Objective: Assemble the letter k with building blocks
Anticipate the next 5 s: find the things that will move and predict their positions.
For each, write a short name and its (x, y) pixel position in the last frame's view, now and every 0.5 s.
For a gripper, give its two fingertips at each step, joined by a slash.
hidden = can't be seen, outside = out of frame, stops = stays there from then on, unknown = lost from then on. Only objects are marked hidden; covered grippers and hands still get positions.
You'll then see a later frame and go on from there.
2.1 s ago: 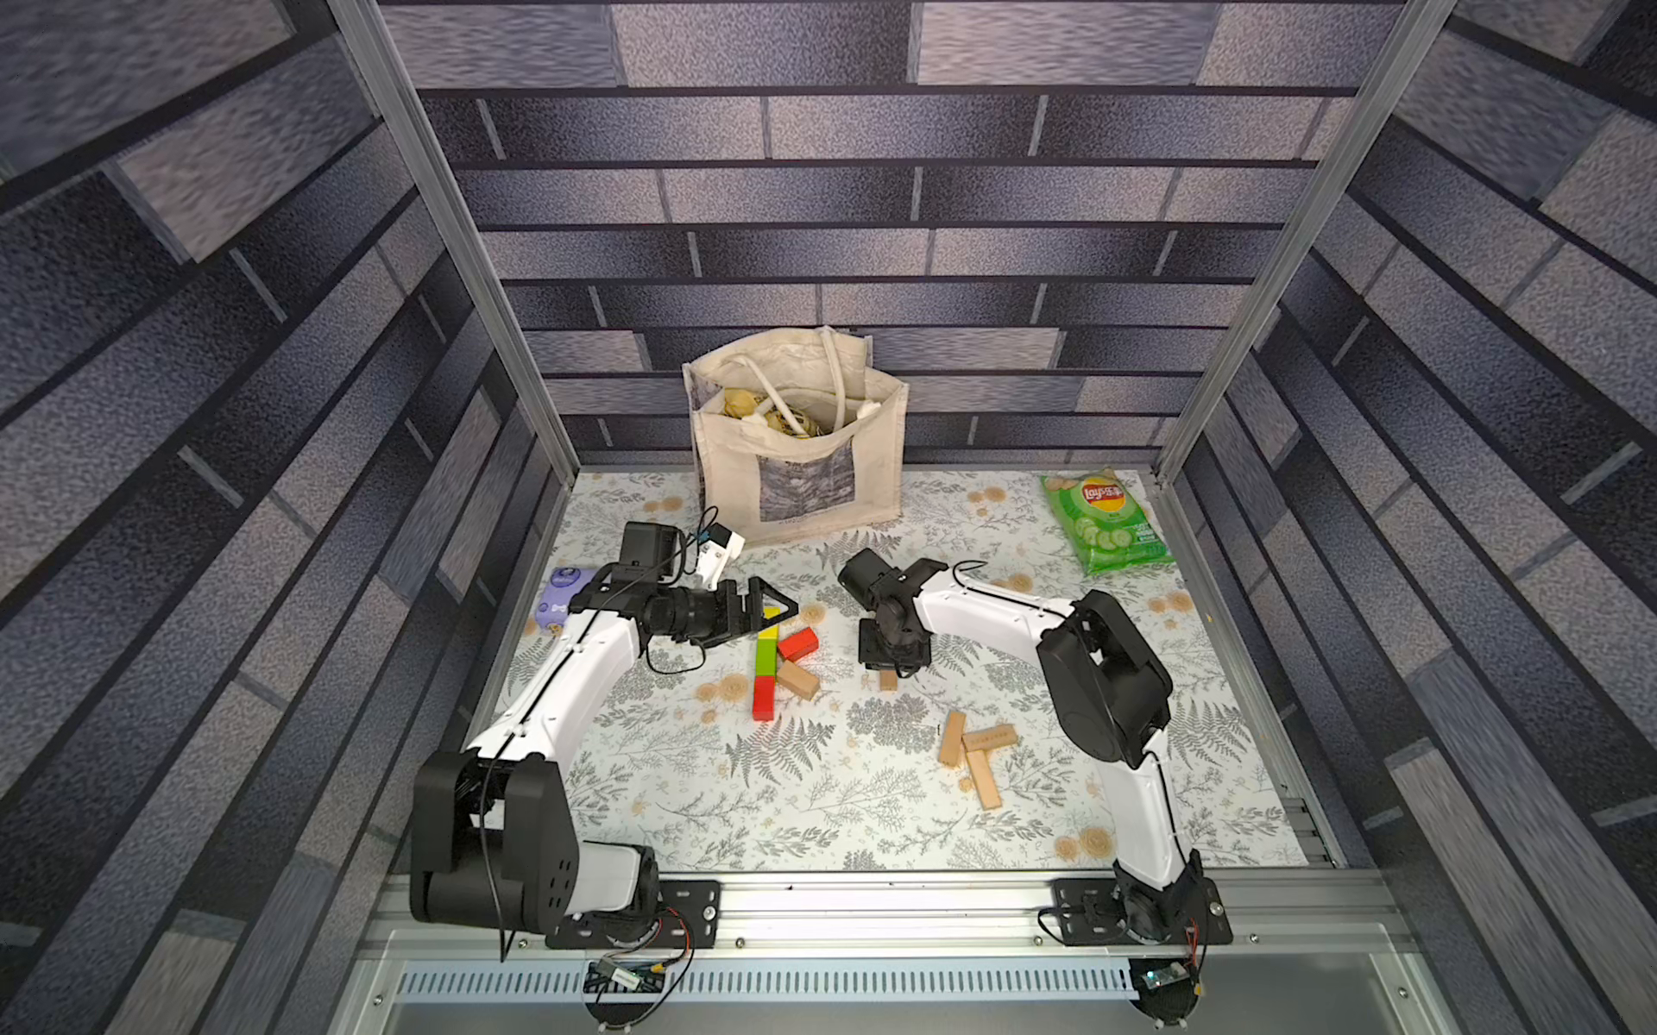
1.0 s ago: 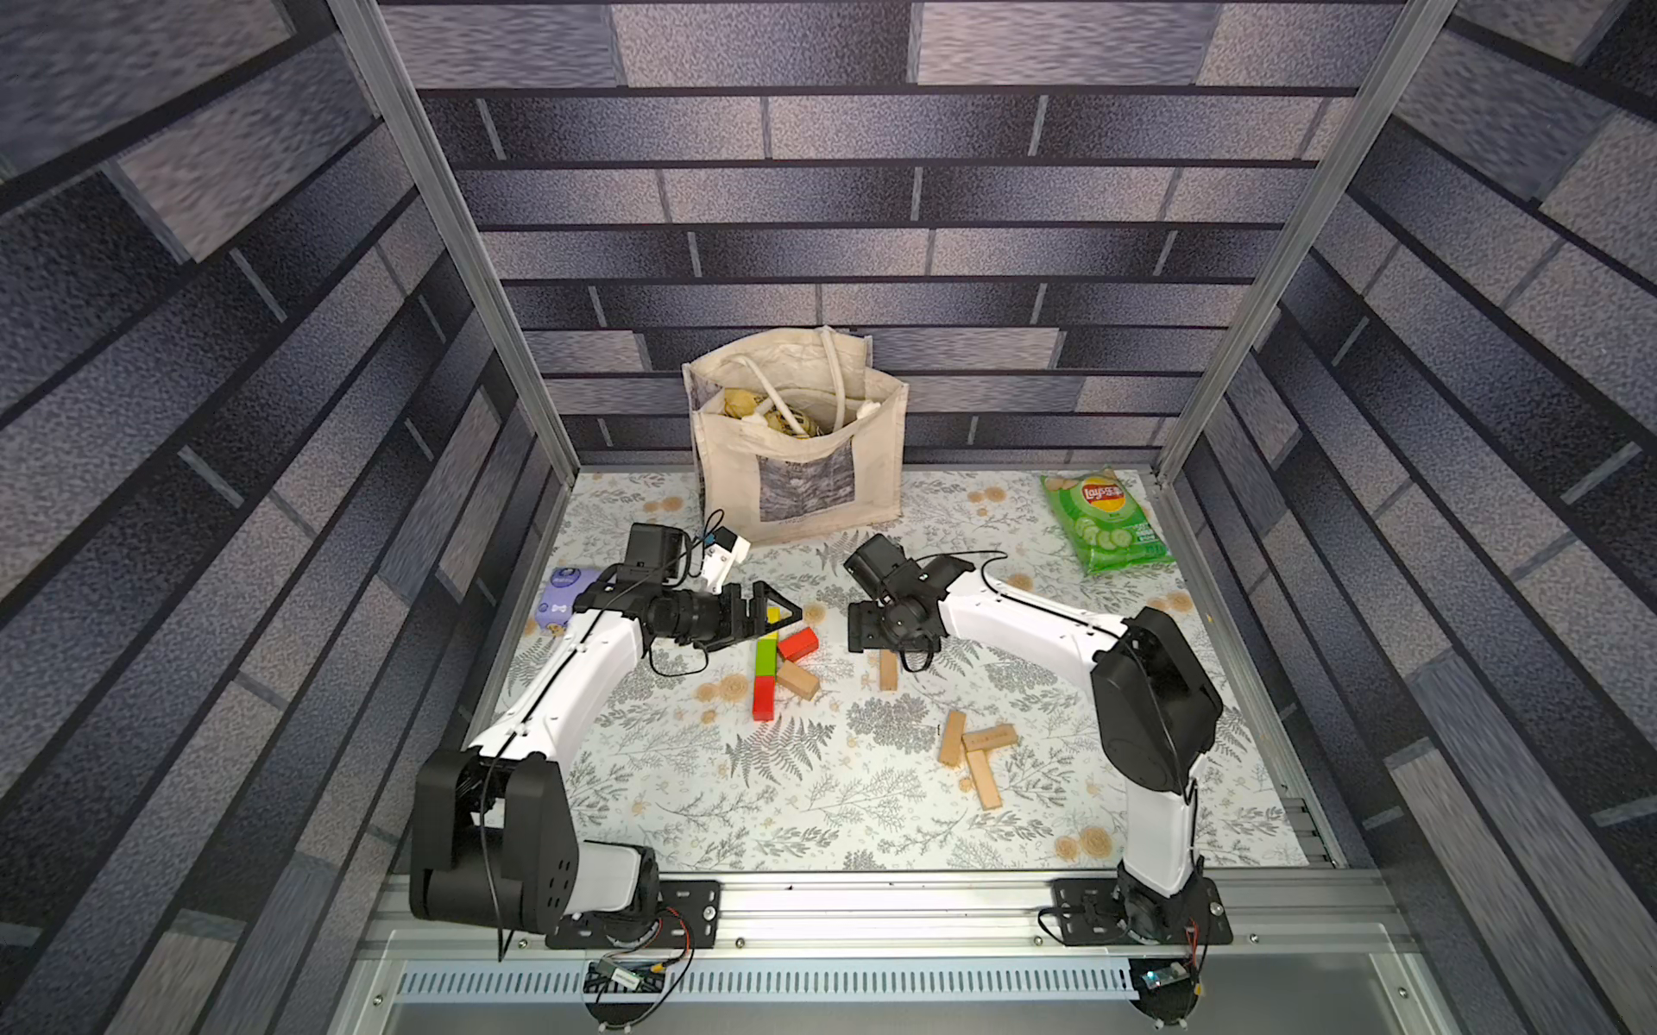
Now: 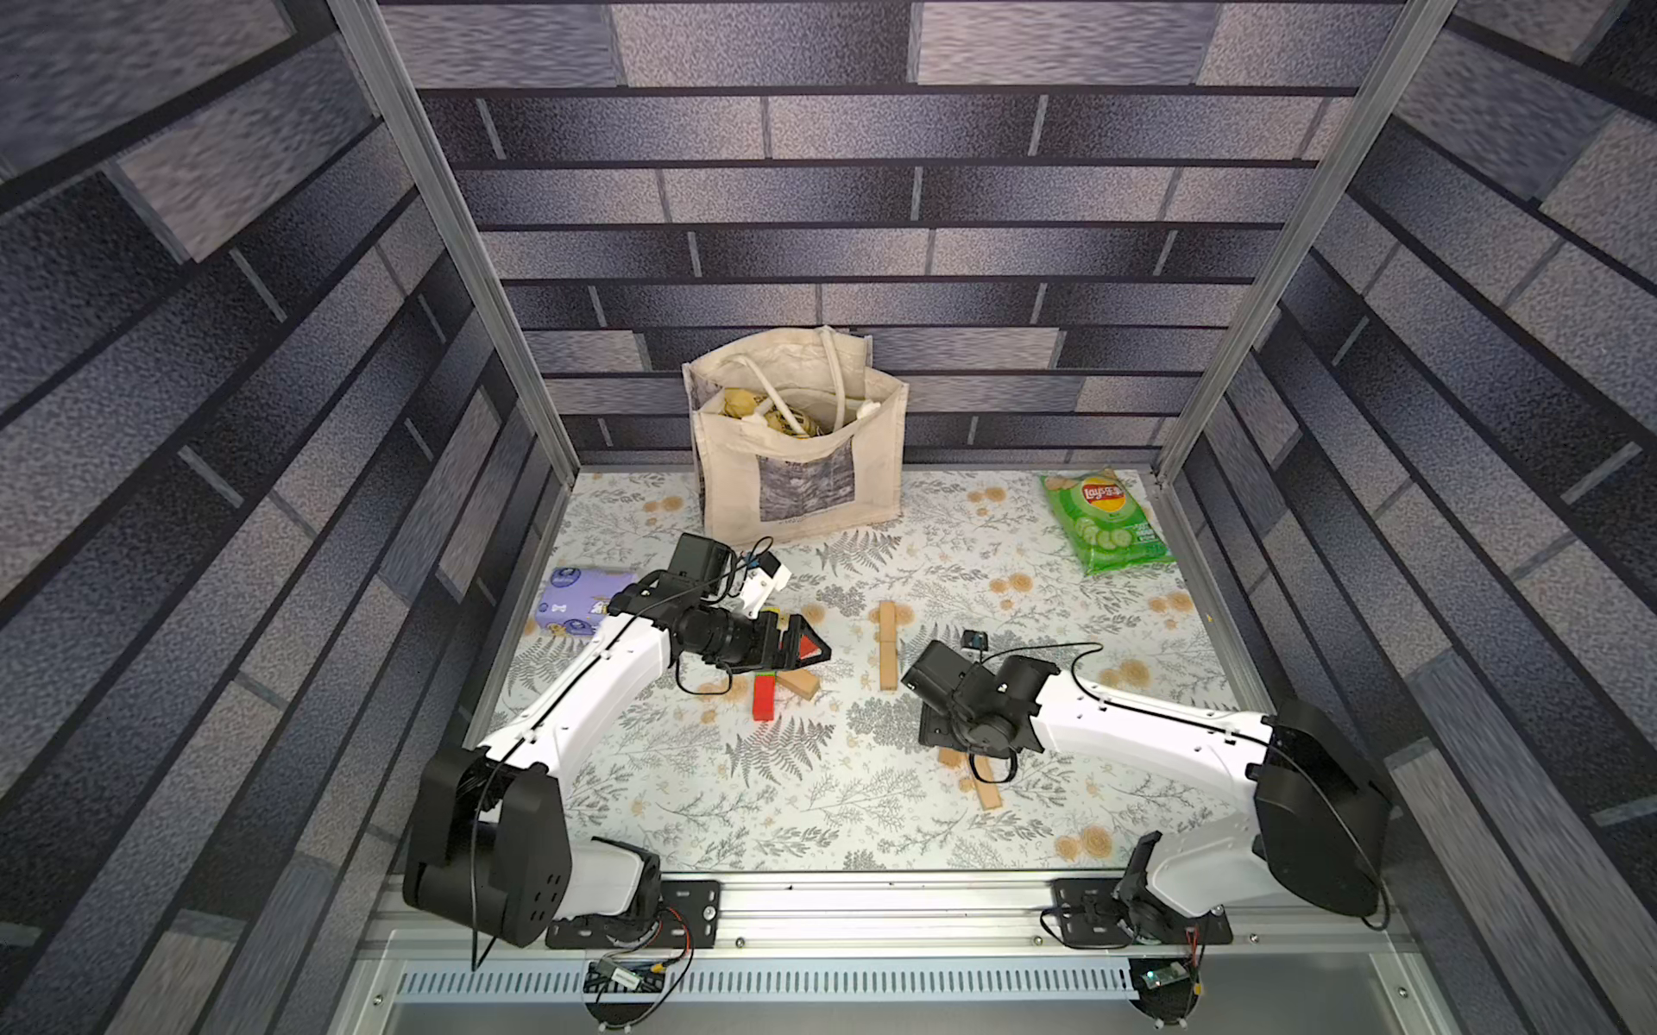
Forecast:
robot's left gripper: (783, 658)/(827, 654) (782, 662)/(828, 660) (783, 663)/(828, 662) (783, 663)/(829, 662) (782, 664)/(828, 662) (781, 666)/(828, 664) (782, 667)/(828, 666) (765, 685)/(810, 675) stops
robot's right gripper: (929, 724)/(975, 732) (926, 729)/(965, 738) (927, 735)/(961, 743) (929, 739)/(959, 746) (934, 744)/(957, 748) (936, 745)/(954, 748) (933, 741)/(951, 744) (882, 714)/(899, 716) (875, 734)/(893, 735) stops

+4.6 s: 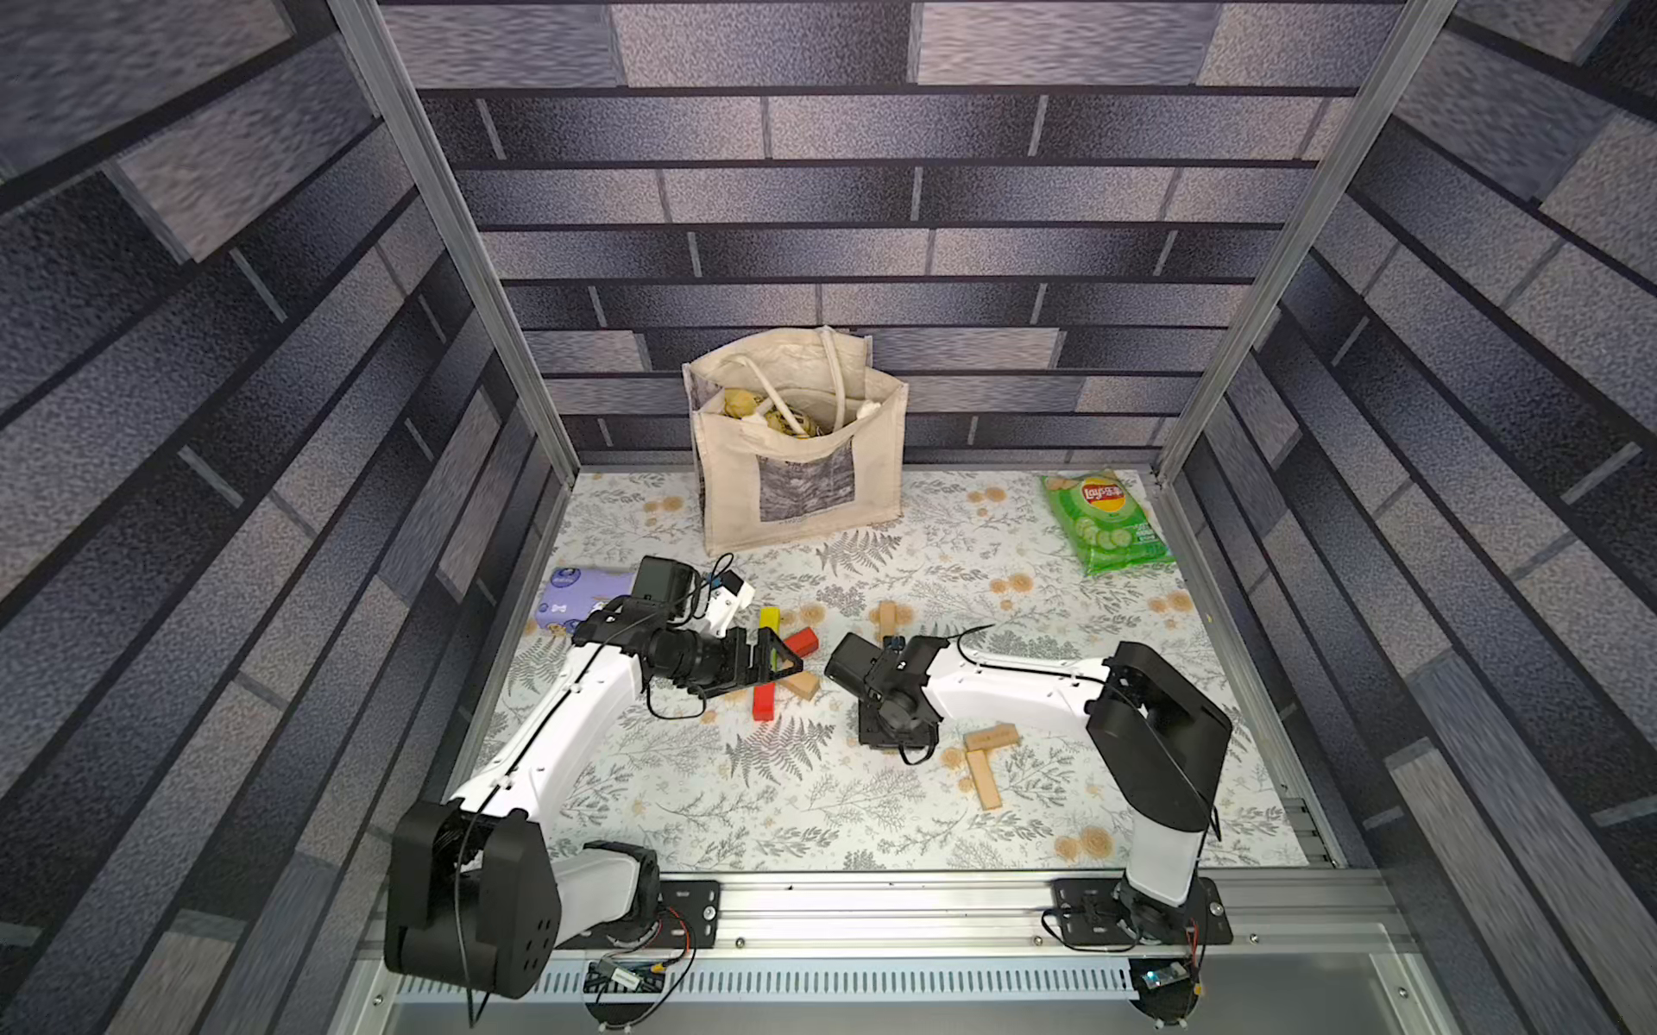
robot's right gripper: (880, 737)/(898, 737) (882, 733)/(900, 733) (882, 729)/(899, 729) (882, 726)/(899, 726) (882, 723)/(899, 723) (881, 720)/(899, 720) (881, 720)/(899, 720) (879, 719)/(899, 720) (878, 718)/(900, 718) (877, 715)/(902, 716) (873, 708)/(921, 706)

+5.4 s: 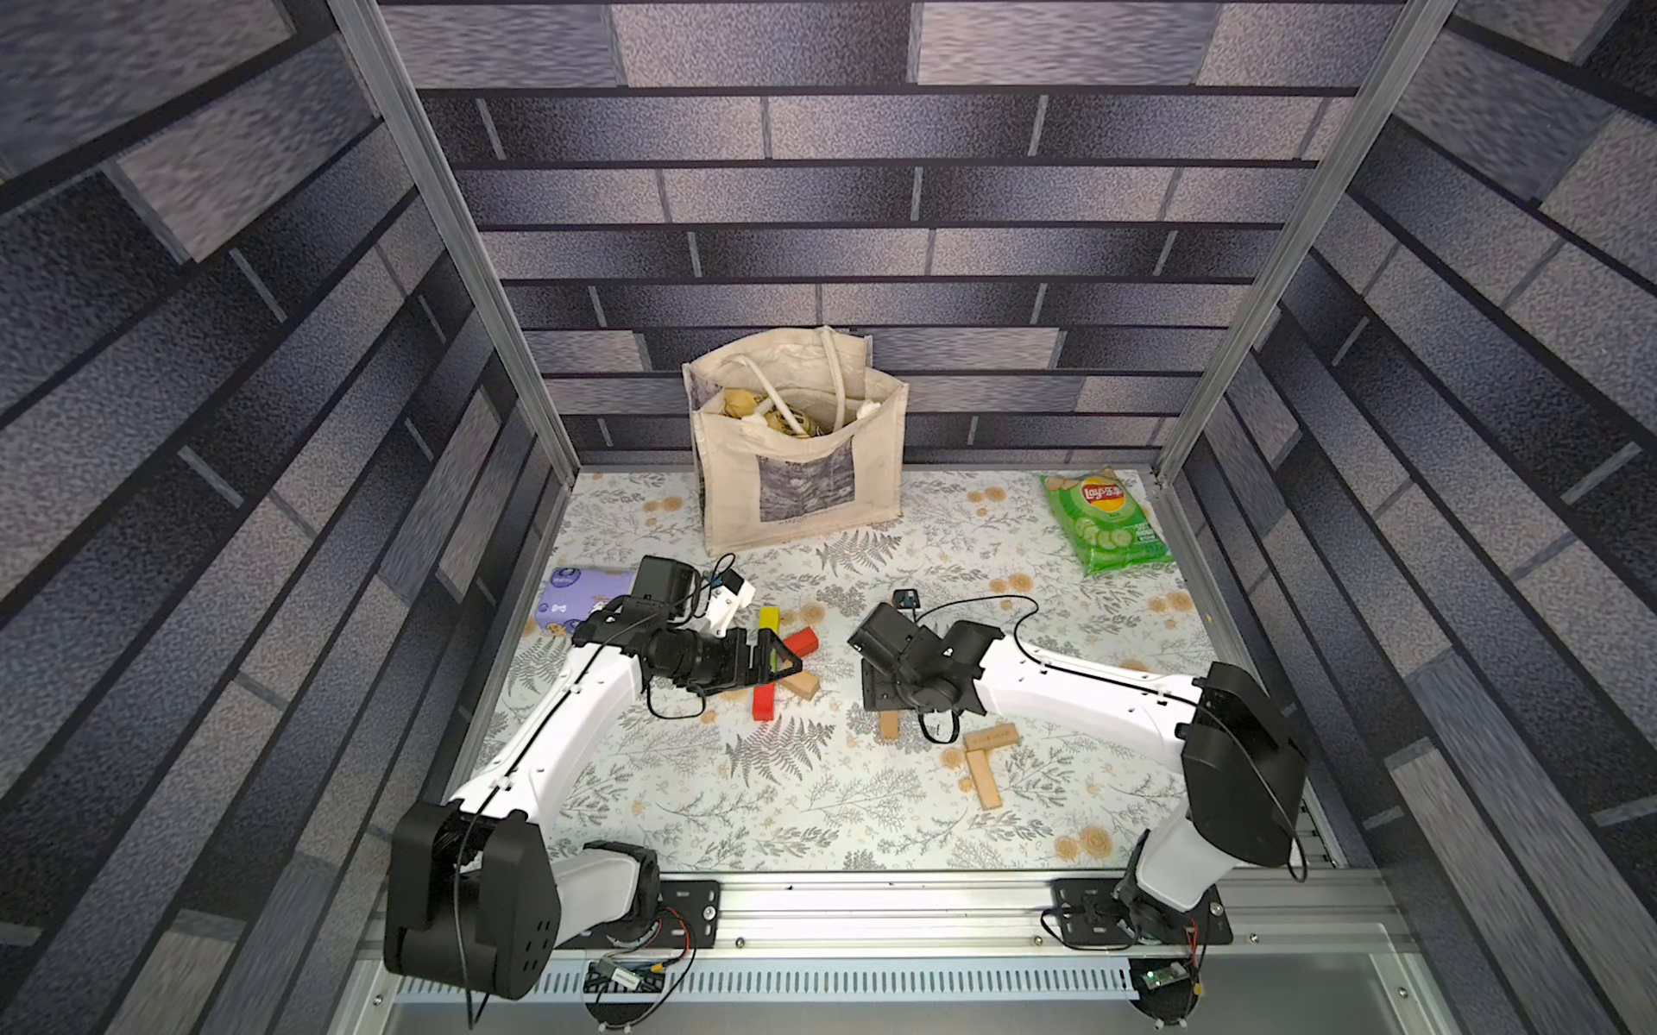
plain wooden block: (992, 737) (992, 737) (992, 737) (992, 737) hidden (992, 737) (992, 737) (992, 737) (989, 731) (978, 705) (966, 669)
robot's left gripper: (755, 677)/(800, 667) (803, 674)/(850, 693) (928, 665)/(973, 711) (973, 689)/(1010, 737) (982, 712)/(1010, 751) (982, 713)/(1006, 746) (983, 714)/(1005, 743) (985, 718)/(1004, 744) (983, 713)/(996, 729) (968, 694)/(980, 706) (965, 656)/(976, 667)
robot's right gripper: (870, 685)/(923, 682) (943, 651)/(995, 659) (1018, 687)/(1065, 711) (1042, 705)/(1085, 735) (1052, 698)/(1092, 728) (1055, 702)/(1095, 734) (1054, 706)/(1095, 738) (1054, 708)/(1095, 741) (1054, 709)/(1095, 741) (1051, 709)/(1092, 741) (1049, 689)/(1088, 721)

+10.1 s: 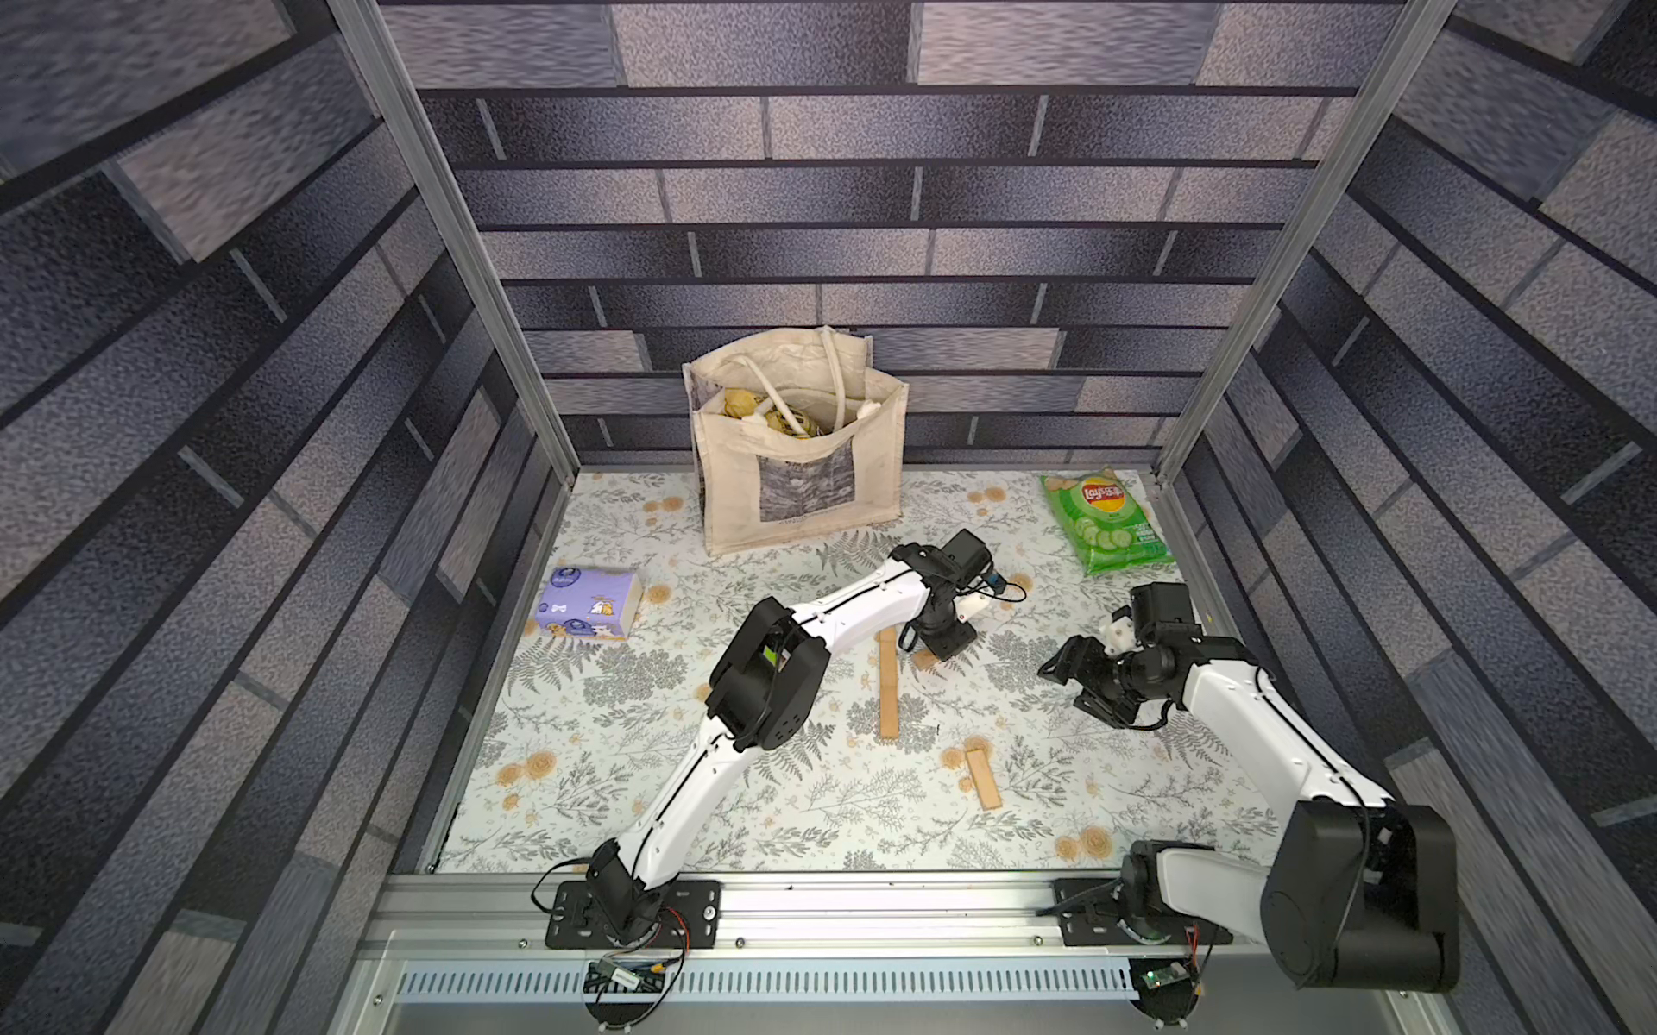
robot's left gripper: (943, 639)/(953, 650) (937, 639)/(947, 650) (935, 638)/(944, 649) (934, 636)/(943, 648) (930, 633)/(940, 646) (929, 633)/(938, 645) (925, 629)/(939, 648) (924, 628)/(940, 649) (921, 623)/(940, 650) (919, 586)/(949, 621) (873, 624)/(926, 644)
robot's right gripper: (1041, 672)/(1075, 701) (1041, 672)/(1075, 702) (1041, 673)/(1074, 703) (1040, 674)/(1074, 703) (1040, 673)/(1074, 702) (1039, 672)/(1073, 702) (1039, 672)/(1073, 702) (1039, 672)/(1072, 701) (1039, 672)/(1073, 701) (1041, 676)/(1074, 704) (1011, 707)/(1050, 724)

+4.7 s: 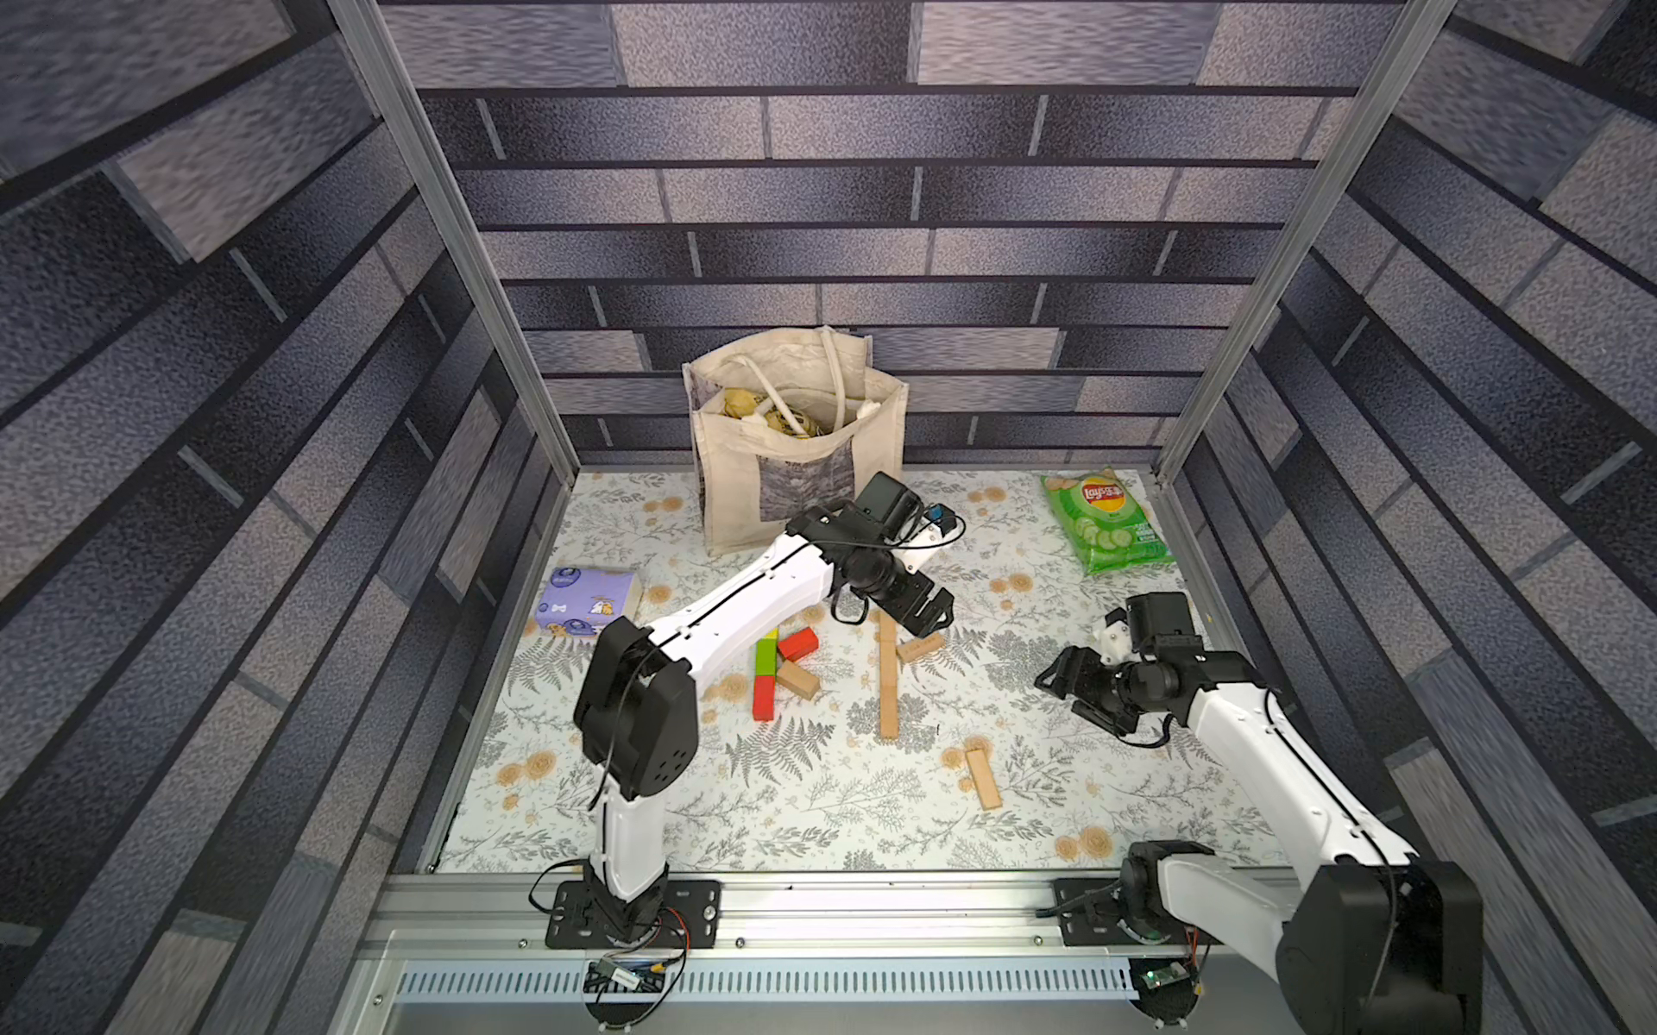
plain wooden block: (984, 779) (984, 779) (984, 779) hidden hidden hidden hidden hidden (950, 722) (938, 691) (949, 677)
robot's left gripper: (902, 584)/(948, 620) (857, 674)/(911, 682) (829, 705)/(886, 705) (828, 714)/(884, 711) (829, 717)/(886, 713) (830, 718)/(887, 714) (832, 722)/(889, 717) (826, 714)/(881, 707) (813, 695)/(862, 680) (804, 671)/(847, 651) (795, 660)/(834, 638)
robot's right gripper: (1036, 683)/(1071, 707) (996, 735)/(1035, 745) (985, 787)/(1021, 785) (975, 789)/(1011, 785) (972, 795)/(1004, 790) (975, 794)/(997, 790) (980, 790)/(998, 786) (982, 772)/(999, 767) (962, 742)/(977, 732) (936, 706)/(948, 693) (958, 686)/(968, 671)

